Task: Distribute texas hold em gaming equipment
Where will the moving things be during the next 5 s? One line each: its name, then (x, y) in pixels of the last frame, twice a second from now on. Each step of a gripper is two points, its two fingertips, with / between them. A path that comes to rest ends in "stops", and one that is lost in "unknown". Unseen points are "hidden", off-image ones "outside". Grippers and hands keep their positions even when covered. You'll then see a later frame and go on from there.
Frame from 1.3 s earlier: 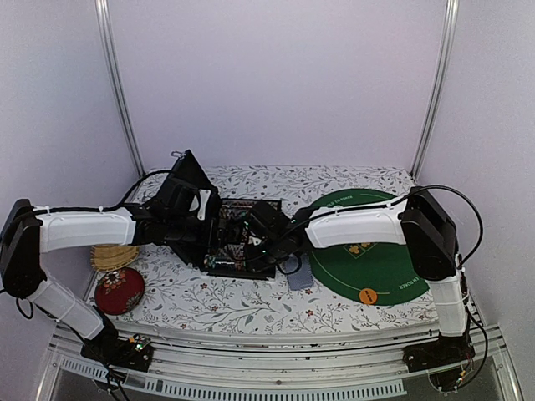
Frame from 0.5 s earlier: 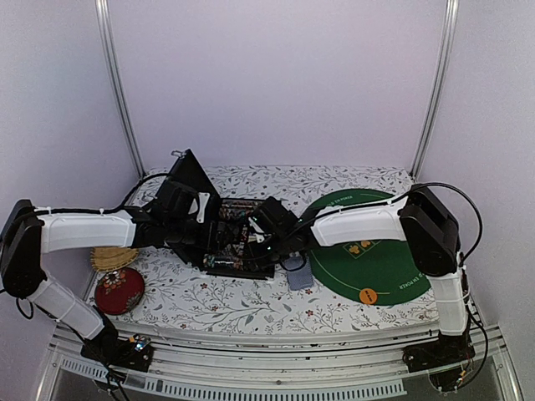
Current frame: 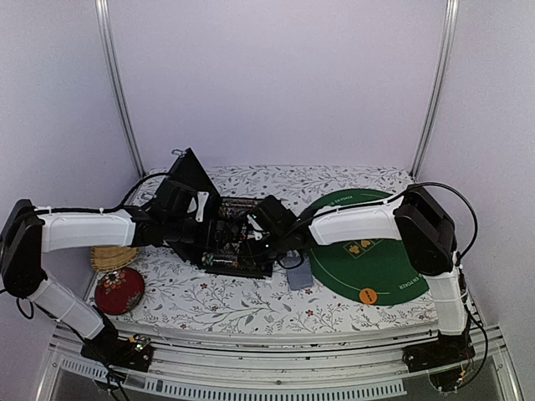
robot's left gripper: (209, 233)/(233, 236) (209, 233)/(233, 236) (209, 233)/(232, 236) (208, 234)/(231, 238) (212, 209)/(230, 220) (271, 204)/(287, 246) (282, 207)/(295, 231) (284, 214)/(291, 227) (279, 227)/(287, 241) (262, 306)/(269, 318) (288, 303)/(294, 316)
robot's right gripper: (241, 259)/(259, 255) (251, 252)/(265, 252) (249, 260)/(262, 259) (251, 263)/(255, 262) (259, 233)/(264, 233) (276, 223)/(280, 223) (279, 223)/(283, 223) (279, 221)/(282, 222) (273, 228)/(285, 232) (299, 235)/(323, 235) (347, 235)/(374, 236)

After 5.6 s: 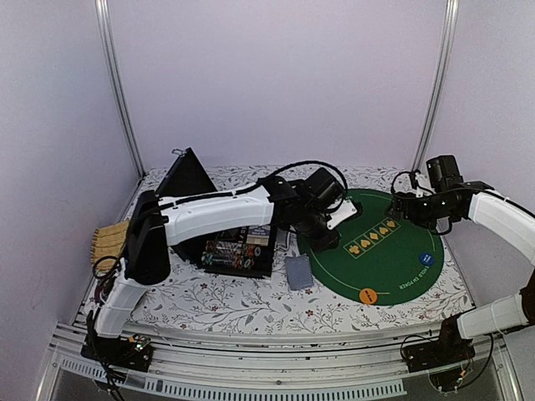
robot's left gripper: (329, 237)/(335, 248) (344, 279)/(347, 291) (342, 280)/(345, 292) (347, 267)/(354, 296) (295, 205)/(316, 231) (246, 222)/(270, 245) (247, 219)/(269, 245) (244, 220)/(265, 248) stops
robot's right gripper: (386, 212)/(411, 219) (395, 212)/(419, 220) (391, 218)/(413, 226) (389, 216)/(413, 224) (360, 212)/(385, 215) (343, 287)/(371, 283) (336, 268)/(357, 257) (352, 294)/(359, 263) (355, 301)/(357, 271) (356, 303)/(358, 278) (353, 299)/(354, 280)

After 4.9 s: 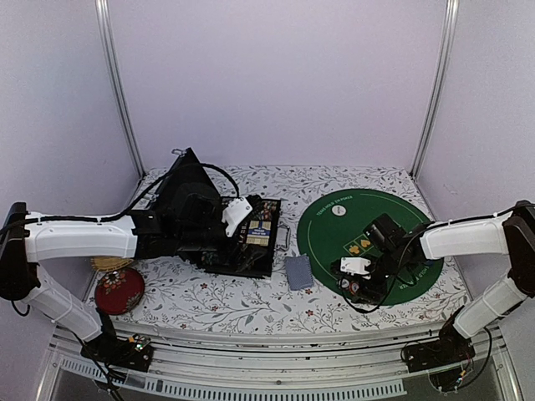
red and white poker chips: (354, 287) (352, 287) (340, 272) (340, 281) (344, 284) stops
robot's left gripper: (245, 224)/(265, 252) (244, 225)/(264, 253) (243, 224)/(263, 252) (240, 220)/(261, 248) (238, 218)/(259, 245) (222, 205)/(249, 225) (222, 207)/(249, 227) (223, 212)/(249, 232) (223, 213)/(249, 233) (225, 213)/(250, 232) (239, 229)/(257, 236)
robot's right gripper: (353, 301)/(355, 279) (353, 296)/(354, 284) (341, 278)/(342, 266) (341, 292)/(344, 274) (336, 256)/(347, 223) (345, 222)/(375, 217) (330, 283)/(362, 277) (333, 289)/(354, 283) (338, 288)/(350, 284) (329, 272)/(360, 261) (328, 232)/(359, 223)

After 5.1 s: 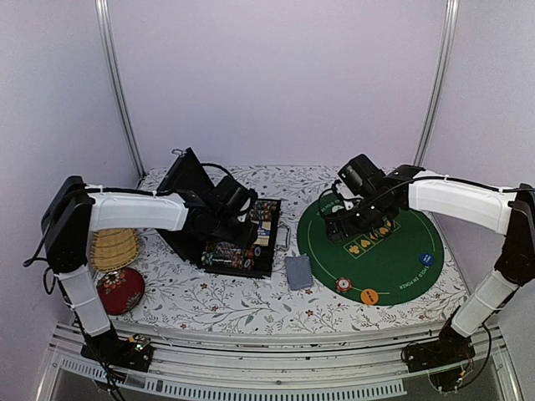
black and red chip stack: (257, 251) (257, 251) hidden hidden hidden (283, 210) hidden hidden hidden hidden hidden
robot's left gripper: (239, 232)/(256, 238) (244, 241)/(258, 246) (250, 250)/(264, 256) (251, 250)/(260, 254) (254, 241)/(262, 245) (275, 214)/(282, 215) (275, 210)/(280, 210) (275, 212)/(280, 211) (277, 210)/(281, 210) (278, 212)/(282, 212) (281, 216)/(284, 215)
robot's right gripper: (329, 235)/(359, 225) (328, 241)/(357, 230) (327, 242)/(356, 231) (326, 244)/(355, 232) (322, 234)/(347, 220) (283, 234)/(288, 197) (270, 223)/(272, 199) (269, 226)/(271, 200) (269, 223)/(270, 203) (271, 223)/(272, 206) (271, 227)/(272, 210)

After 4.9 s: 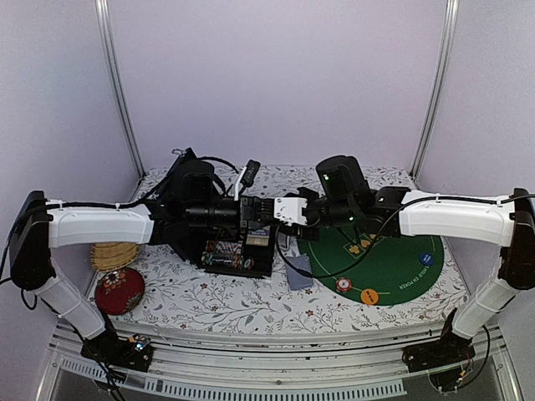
black and red chip stack: hidden hidden hidden (288, 221) hidden hidden (367, 255) (364, 268) (359, 259) (338, 255) (327, 263)
robot's left gripper: (280, 217)/(285, 216) (280, 218)/(284, 217) (280, 216)/(284, 214) (274, 214)/(284, 211) (237, 203)/(251, 199) (227, 207)/(243, 209) (225, 209)/(242, 210) (229, 209)/(246, 210) stops
robot's right gripper: (271, 227)/(272, 210) (271, 231)/(273, 203) (270, 227)/(271, 210) (278, 230)/(279, 214) (346, 219)/(353, 209) (390, 223)/(399, 217) (364, 259)/(368, 248) (360, 282)/(362, 270) (360, 281)/(361, 268) (330, 266)/(330, 253) (325, 276)/(326, 264)

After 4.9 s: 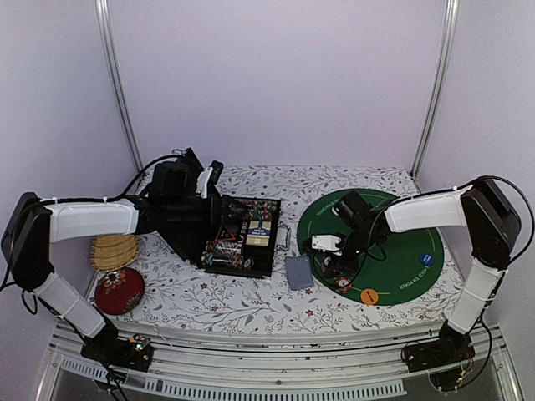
robot's left gripper: (230, 208)/(247, 210) (230, 208)/(247, 209) (228, 207)/(245, 209) (226, 205)/(243, 206) (221, 202)/(239, 203) (252, 200)/(268, 201) (257, 210)/(272, 212) (257, 212)/(270, 214) (263, 211)/(276, 214) (260, 210)/(274, 213) (265, 209)/(278, 212)
robot's right gripper: (326, 275)/(326, 263) (324, 278)/(324, 267) (324, 279)/(324, 266) (323, 284)/(322, 256) (318, 222)/(329, 187) (347, 184)/(374, 176) (348, 196)/(375, 188) (347, 198)/(374, 189) (346, 198)/(372, 189) (343, 202)/(369, 191) (342, 205)/(367, 194)

